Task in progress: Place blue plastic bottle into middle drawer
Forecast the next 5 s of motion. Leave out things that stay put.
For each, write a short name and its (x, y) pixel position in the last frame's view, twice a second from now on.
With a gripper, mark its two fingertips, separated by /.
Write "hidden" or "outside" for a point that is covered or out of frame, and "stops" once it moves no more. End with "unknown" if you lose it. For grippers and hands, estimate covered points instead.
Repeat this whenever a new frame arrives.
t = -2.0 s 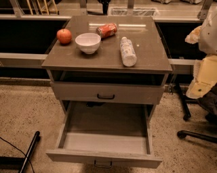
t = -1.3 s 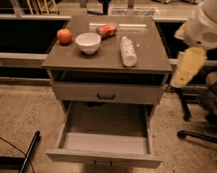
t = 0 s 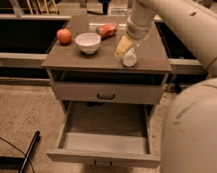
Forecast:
clear plastic bottle with white cap: (128, 52) (128, 52) (128, 52) (128, 52) (129, 52) (132, 51) (139, 49) (145, 59) (146, 64) (144, 68) (140, 74)
robot gripper with yellow fingers: (117, 59)/(145, 39) (110, 56)/(142, 40) (109, 53)/(140, 42) (111, 52)/(136, 43) (117, 50)/(132, 42) (120, 51)/(131, 42) (127, 51)/(136, 41) (133, 62)/(139, 50) (134, 67)/(138, 54) (133, 70)/(138, 56) (132, 75)/(137, 62)

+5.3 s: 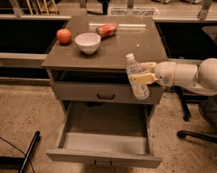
clear plastic bottle with white cap: (137, 78) (140, 85) (146, 98) (147, 100) (150, 105) (153, 115) (154, 118) (147, 120) (144, 123) (142, 126) (139, 129)
robot gripper with yellow fingers: (131, 79)/(136, 66) (134, 87)/(140, 74) (141, 100)/(148, 88) (143, 102)/(150, 90) (147, 109)/(154, 96) (151, 119)/(157, 105) (153, 122)/(158, 108) (145, 124)/(153, 110) (141, 127)/(149, 113) (139, 131)/(147, 116) (137, 134)/(144, 119)

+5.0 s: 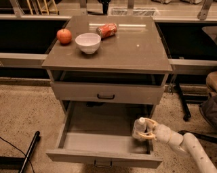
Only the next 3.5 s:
clear plastic bottle with white cap: (139, 129) (139, 131) (138, 131) (138, 131) (139, 130) (138, 133) stops
robot gripper with yellow fingers: (137, 134)/(144, 119) (137, 135)/(144, 121) (137, 136)/(144, 122) (137, 136)/(144, 122) (137, 134)/(144, 121) (138, 142)/(146, 116) (138, 145)/(146, 115) (144, 142)/(152, 109)

